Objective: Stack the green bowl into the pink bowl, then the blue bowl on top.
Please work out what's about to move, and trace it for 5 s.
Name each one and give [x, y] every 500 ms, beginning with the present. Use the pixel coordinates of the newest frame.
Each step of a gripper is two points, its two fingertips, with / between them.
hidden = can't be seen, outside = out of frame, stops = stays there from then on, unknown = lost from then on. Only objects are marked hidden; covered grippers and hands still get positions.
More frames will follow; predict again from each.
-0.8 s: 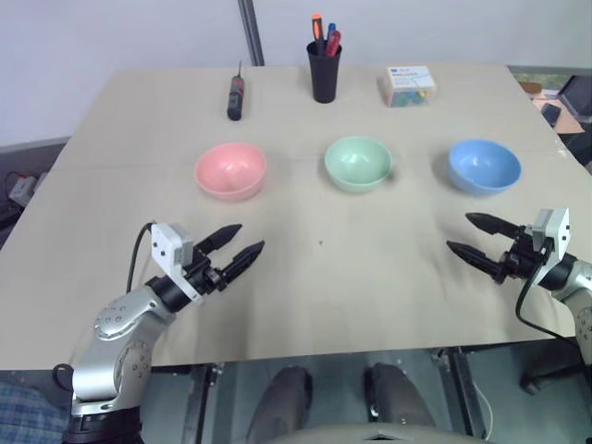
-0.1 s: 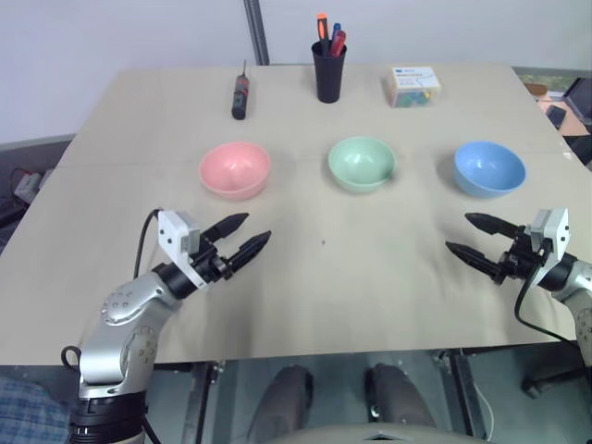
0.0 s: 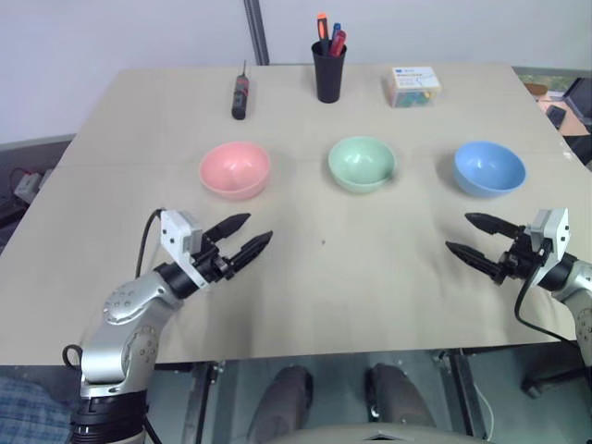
pink bowl: [235, 170] [235, 170] [237, 171] [240, 172] [276, 197] [306, 225] [313, 238] [311, 240] stops
green bowl: [362, 164] [362, 164] [362, 164] [364, 164] [363, 164] [361, 164] [356, 163] [355, 162] [361, 155] [345, 157] [315, 203]
blue bowl: [489, 168] [489, 168] [490, 169] [492, 169] [491, 169] [488, 169] [482, 166] [482, 165] [476, 162] [471, 160] [477, 163]
left gripper: [251, 214]/[273, 231] [245, 178]/[271, 196] [246, 172]/[268, 187] [251, 185]/[266, 194] [283, 213]/[290, 227] [303, 231]/[304, 266] [278, 218]/[289, 253] [217, 197]/[241, 222] [192, 193]/[219, 218] [199, 191]/[225, 218] [216, 186]/[236, 215]
right gripper: [464, 215]/[445, 242] [439, 200]/[422, 236] [431, 195]/[414, 233] [434, 195]/[416, 233] [433, 197]/[415, 234] [429, 201]/[413, 240] [403, 181]/[389, 219] [369, 162]/[357, 193] [354, 168]/[347, 182] [349, 178]/[337, 191] [327, 228]/[320, 244]

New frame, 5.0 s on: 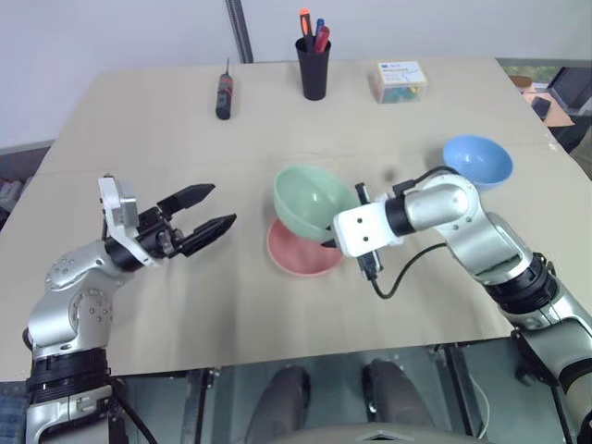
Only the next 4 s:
green bowl: [315, 203] [302, 229] stops
blue bowl: [477, 163] [477, 163] [480, 163] [480, 163] [466, 150] [391, 153] [321, 201] [306, 226] [304, 227]
left gripper: [216, 186]/[236, 215] [231, 190]/[246, 221] [256, 170]/[268, 205] [265, 164]/[277, 199] [262, 163]/[275, 198] [234, 182]/[248, 216] [212, 195]/[223, 228] [211, 197]/[222, 229] [215, 200]/[228, 230]
right gripper: [327, 228]/[320, 244] [307, 207]/[317, 253] [447, 143]/[425, 178] [455, 170]/[440, 188] [447, 169]/[435, 179] [383, 178]/[371, 192] [319, 198]/[318, 230] [356, 189]/[350, 231] [412, 188]/[396, 228]

